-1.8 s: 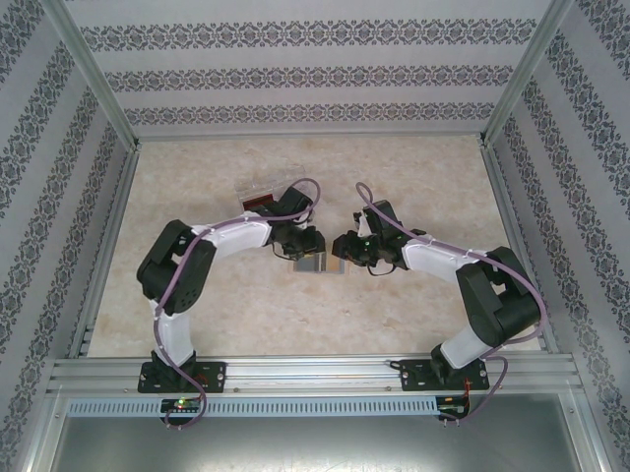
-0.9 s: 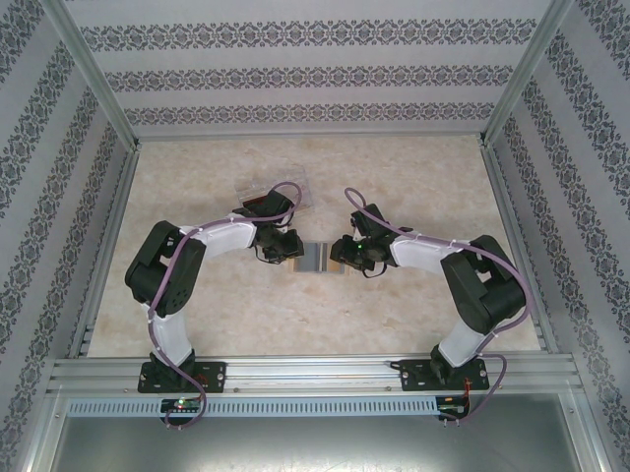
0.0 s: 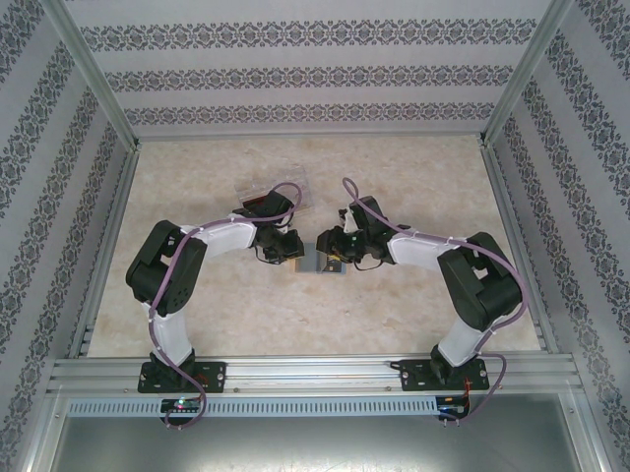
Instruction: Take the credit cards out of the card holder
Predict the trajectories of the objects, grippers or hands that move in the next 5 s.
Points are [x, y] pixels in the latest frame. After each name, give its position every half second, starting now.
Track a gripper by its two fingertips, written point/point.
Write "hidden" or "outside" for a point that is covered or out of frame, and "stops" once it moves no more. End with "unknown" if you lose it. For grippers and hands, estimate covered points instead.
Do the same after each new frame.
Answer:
orange credit card: [329, 249] [310, 258] [311, 257] [311, 257] [313, 257] [317, 257] [319, 251] [320, 243] [321, 234] [318, 230] [301, 221]
robot's left gripper: [300, 257]/[304, 255] [280, 254]/[285, 252] [301, 252]/[304, 250] [300, 255]/[303, 254] [300, 254]/[303, 253] [300, 254]/[303, 253] [300, 254]/[305, 252] [301, 253]/[315, 245] [313, 242]/[322, 230] [319, 226]/[319, 226] [303, 221]/[303, 221]
robot's right gripper: [316, 247]/[325, 251] [306, 244]/[315, 249] [316, 249]/[322, 252] [319, 252]/[326, 255] [317, 253]/[323, 255] [321, 254]/[322, 254] [334, 252]/[335, 253] [335, 244]/[336, 245] [331, 229]/[331, 230] [330, 227]/[331, 228] [339, 239]/[357, 251]

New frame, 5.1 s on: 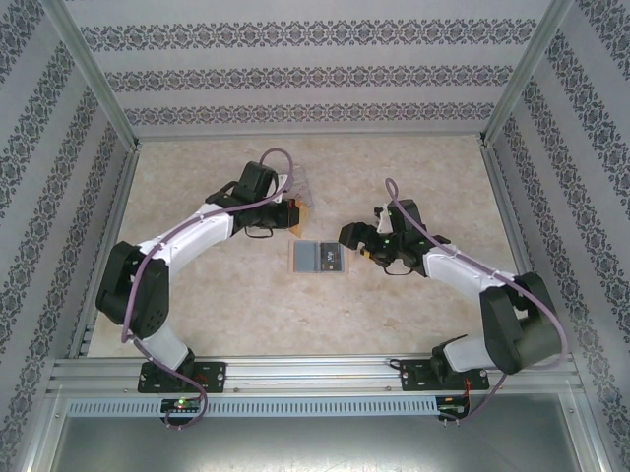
orange credit card: [297, 219] [299, 206] [303, 205] [305, 206] [306, 206] hidden hidden [294, 206] stops
robot's left gripper: [301, 217]/[301, 217] [299, 208]/[300, 208] [306, 209]/[306, 209] [307, 207]/[308, 208] [305, 208]/[305, 209] [301, 202]/[302, 203] [296, 202]/[297, 205] [295, 197]/[298, 202] [291, 194]/[295, 200] [275, 179]/[292, 188] [277, 227]/[294, 225]
robot's right gripper: [341, 238]/[361, 250] [356, 234]/[382, 245] [358, 238]/[384, 249] [359, 238]/[384, 250] [358, 238]/[384, 250] [358, 239]/[383, 251] [358, 239]/[383, 252] [358, 240]/[383, 252] [357, 240]/[382, 253] [335, 247]/[354, 252] [329, 249]/[341, 251]

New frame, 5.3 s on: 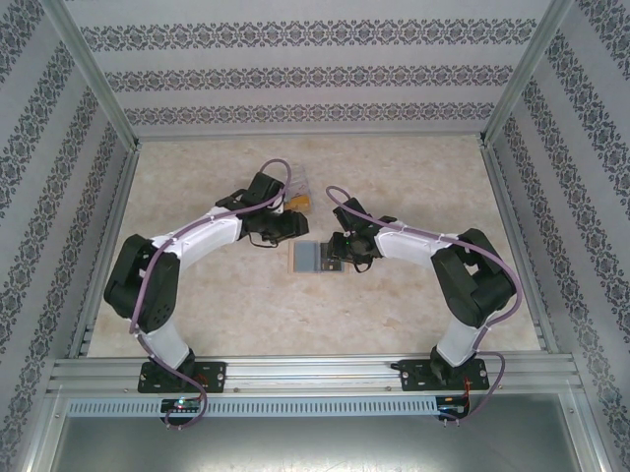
black VIP card: [331, 257] [331, 257] [330, 257] [330, 257] [330, 256] [330, 256] [324, 256] [301, 237] [302, 221] [311, 209] [309, 197]
robot's left gripper: [296, 234]/[309, 230] [313, 246]/[320, 243] [317, 252]/[323, 249] [320, 253]/[326, 250] [325, 252]/[329, 250] [325, 252]/[327, 250] [319, 251]/[320, 251] [296, 238]/[296, 238] [297, 216]/[297, 216] [304, 204]/[304, 203] [298, 203]/[300, 198]
robot's right gripper: [334, 252]/[345, 255] [337, 254]/[343, 255] [337, 254]/[343, 255] [337, 253]/[342, 255] [336, 253]/[342, 255] [337, 254]/[342, 255] [337, 254]/[342, 255] [335, 245]/[348, 249] [313, 207]/[326, 215] [313, 189]/[315, 192] [314, 180]/[315, 180]

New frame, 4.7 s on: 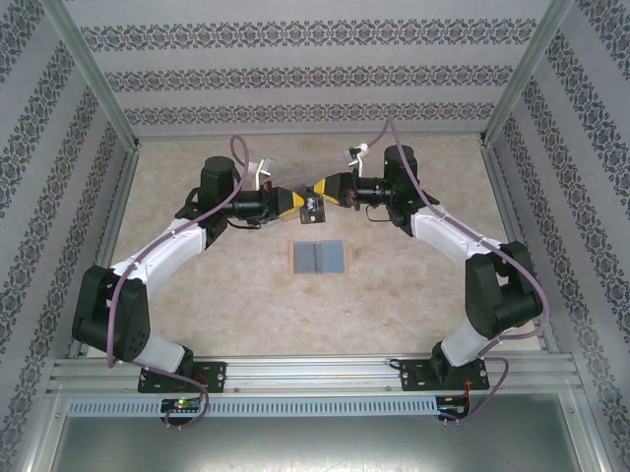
black VIP card: [312, 206] [307, 194] [304, 190] [300, 190] [282, 193] [267, 202] [261, 208] stops
robot's left gripper: [304, 202]/[304, 202] [296, 195]/[298, 189] [299, 188]/[299, 185] [297, 186]/[297, 186] [275, 194]/[275, 194] [277, 198]/[277, 199] [269, 197]/[270, 198] [267, 208]/[268, 208] [265, 206]/[266, 206] [264, 202]/[267, 208] [261, 170]/[270, 181]
robot's right gripper: [315, 188]/[315, 189] [315, 174]/[315, 175] [313, 174]/[313, 175] [316, 177]/[323, 190] [328, 205]/[348, 216] [331, 211]/[354, 220] [330, 207]/[352, 217] [325, 207]/[348, 217] [321, 207]/[345, 217] [320, 208]/[344, 218] [311, 224]/[337, 231]

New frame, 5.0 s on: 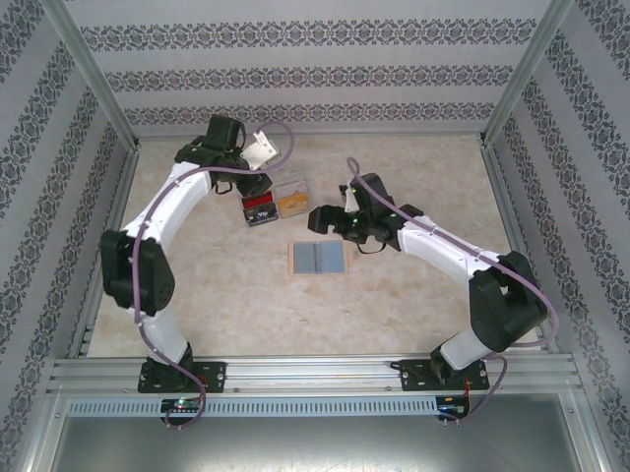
robot's left gripper: [261, 171]/[270, 182] [217, 179]/[252, 183] [223, 212]/[253, 201] [266, 242]/[285, 229] [292, 260]/[301, 254] [299, 264]/[307, 260] [299, 265]/[308, 260] [302, 265]/[309, 261] [304, 265]/[311, 261] [317, 259]/[324, 255] [330, 254]/[337, 249]
robot's right gripper: [311, 223]/[337, 230] [301, 254]/[322, 253] [313, 262]/[329, 259] [315, 261]/[330, 259] [317, 260]/[330, 259] [317, 260]/[330, 259] [317, 260]/[330, 259] [318, 259]/[331, 259] [318, 258]/[331, 258] [325, 250]/[341, 253] [337, 240]/[353, 244]

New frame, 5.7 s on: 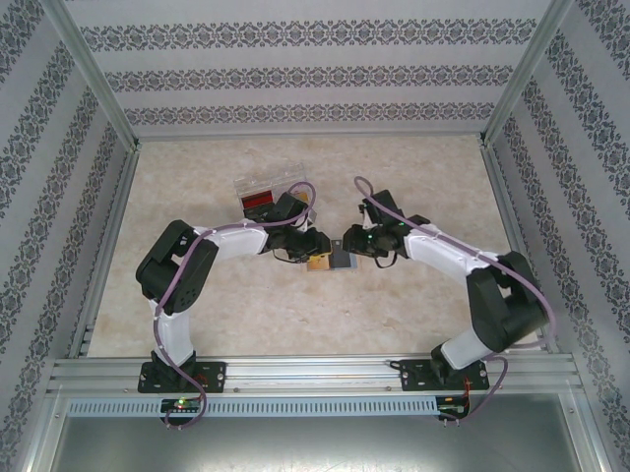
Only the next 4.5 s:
plain black chip card: [340, 254] [339, 254] [339, 254] [337, 254] [337, 254] [323, 254] [315, 234] [316, 213] [318, 205] [314, 194]
robot's left gripper: [327, 255]/[334, 251] [329, 253]/[334, 251] [328, 255]/[334, 252] [330, 256]/[335, 253] [332, 256]/[333, 255] [321, 254]/[321, 254] [311, 235]/[311, 235] [312, 215]/[312, 215] [313, 208]/[313, 207] [305, 203]/[310, 195]
robot's right gripper: [347, 244]/[356, 246] [345, 249]/[353, 251] [343, 251]/[351, 252] [341, 252]/[348, 253] [341, 252]/[348, 253] [342, 252]/[349, 253] [329, 220]/[344, 224] [323, 197]/[333, 200] [322, 191]/[324, 192] [322, 177]/[322, 177]

